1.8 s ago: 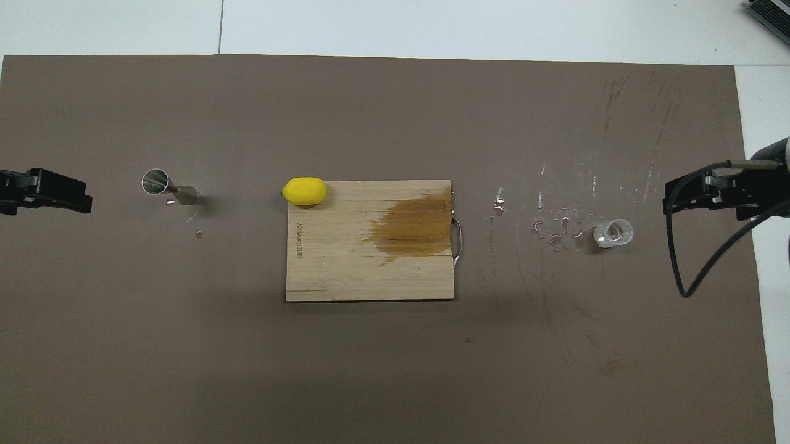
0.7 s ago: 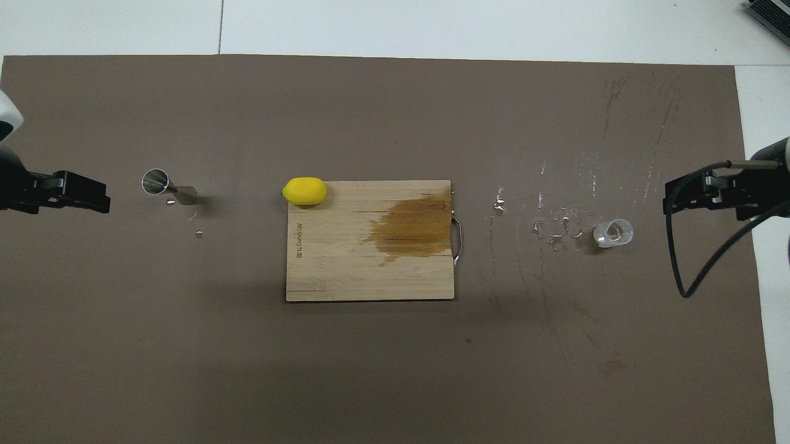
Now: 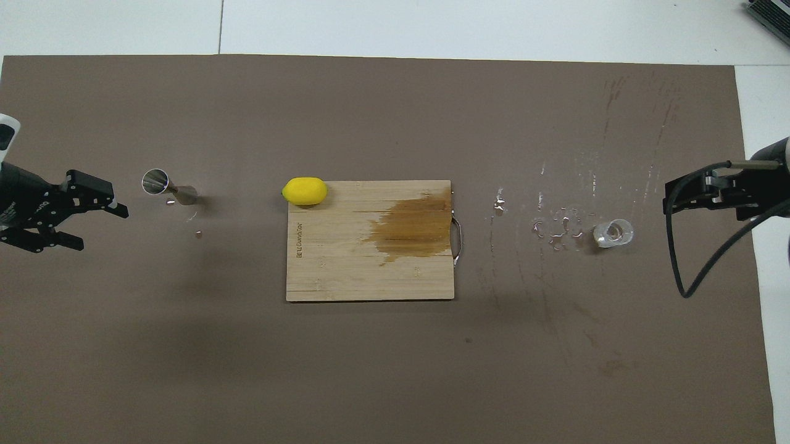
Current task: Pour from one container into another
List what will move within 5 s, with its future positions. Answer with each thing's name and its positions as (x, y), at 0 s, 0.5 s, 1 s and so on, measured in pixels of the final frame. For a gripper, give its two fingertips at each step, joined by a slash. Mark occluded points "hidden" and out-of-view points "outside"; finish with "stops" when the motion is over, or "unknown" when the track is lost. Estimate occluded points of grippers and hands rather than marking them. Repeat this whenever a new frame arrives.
steel jigger: (168, 187) (168, 187) (168, 187) (168, 187) (168, 187) (168, 187) (174, 184) (230, 160) (321, 159) (402, 197) (413, 209)
robot's left gripper: (123, 212)/(80, 242) (125, 181)/(129, 232) (120, 171)/(145, 210) (131, 168)/(158, 203) (144, 165)/(170, 197) (150, 169)/(170, 194) (156, 172)/(171, 190) (200, 131)/(214, 151) (329, 139)/(342, 161) (405, 186)/(419, 208) (409, 194)/(422, 215)

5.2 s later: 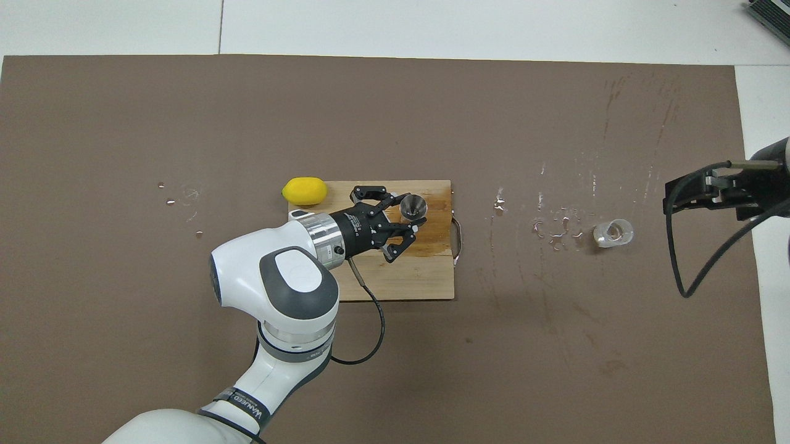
small clear glass: (614, 233) (614, 233) (614, 233) (614, 233) (614, 233) (614, 233) (614, 233) (614, 233) (614, 238) (612, 237) (585, 217)
robot's left gripper: (410, 195)/(423, 216) (401, 191)/(424, 228) (387, 163)/(413, 209) (275, 92)/(299, 147) (190, 56)/(188, 114) (165, 130)/(125, 169) (134, 199)/(76, 209) (98, 217)/(32, 216) (98, 225)/(31, 224) (85, 223)/(15, 226) (91, 226)/(21, 229)
robot's right gripper: (740, 212)/(670, 206) (740, 212)/(670, 206) (742, 212)/(672, 206) (731, 210)/(684, 191) (696, 229)/(667, 182) (661, 238)/(648, 193) (640, 243)/(628, 203) (626, 250)/(616, 211) (618, 257)/(608, 219) (610, 252)/(604, 230) (594, 233)/(588, 211)

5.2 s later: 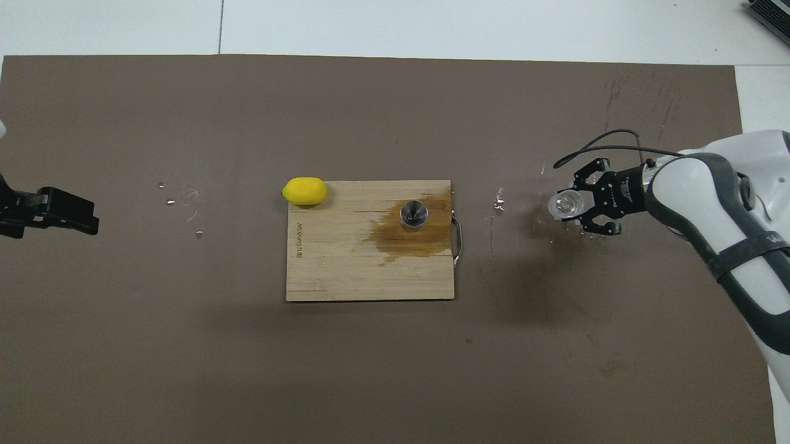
small clear glass: (567, 205) (504, 186) (458, 178) (440, 183) (430, 192) (427, 195) hidden hidden hidden hidden (430, 204)
robot's right gripper: (566, 217)/(561, 194) (496, 201)/(495, 177) (461, 191)/(462, 165) (448, 199)/(447, 173) (447, 199)/(443, 174) (448, 202)/(441, 177) (450, 201)/(440, 176) (450, 203)/(440, 178) (445, 212)/(436, 187) stops

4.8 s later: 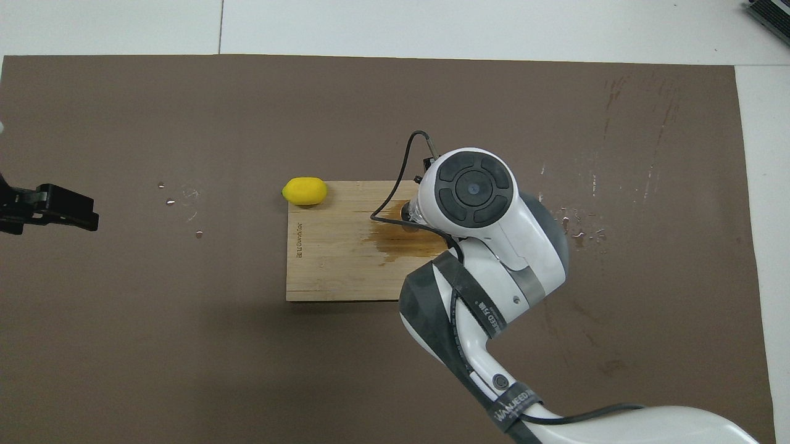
small clear glass: (425, 207) (438, 199) (469, 184) (519, 185) (545, 199) (556, 218) (556, 228) stops
robot's right gripper: (443, 216)/(436, 190) (452, 211)/(448, 185) (477, 199)/(478, 173) (516, 198)/(518, 174) (546, 215)/(548, 192) (555, 232)/(555, 210) (550, 241)/(550, 219) (556, 249)/(555, 212) (594, 248)/(594, 204) (623, 259)/(606, 215) (616, 258)/(580, 225)

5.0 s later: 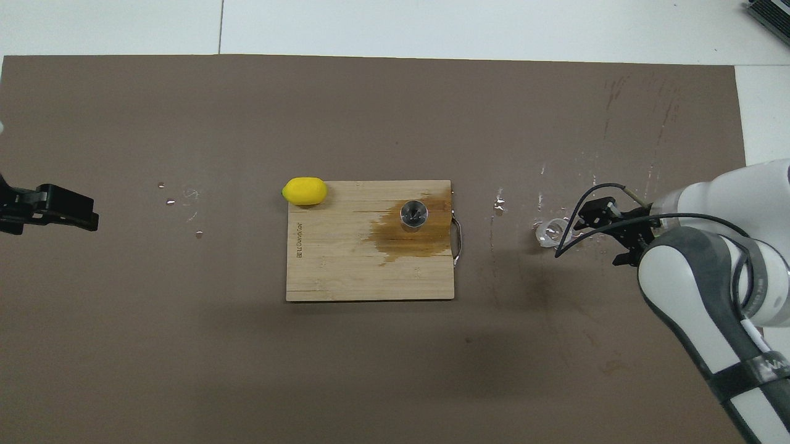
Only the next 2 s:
robot's right gripper: (615, 258)/(579, 225) (633, 236)/(582, 226) (701, 203)/(637, 195) (728, 209)/(661, 199) (729, 208)/(662, 198)

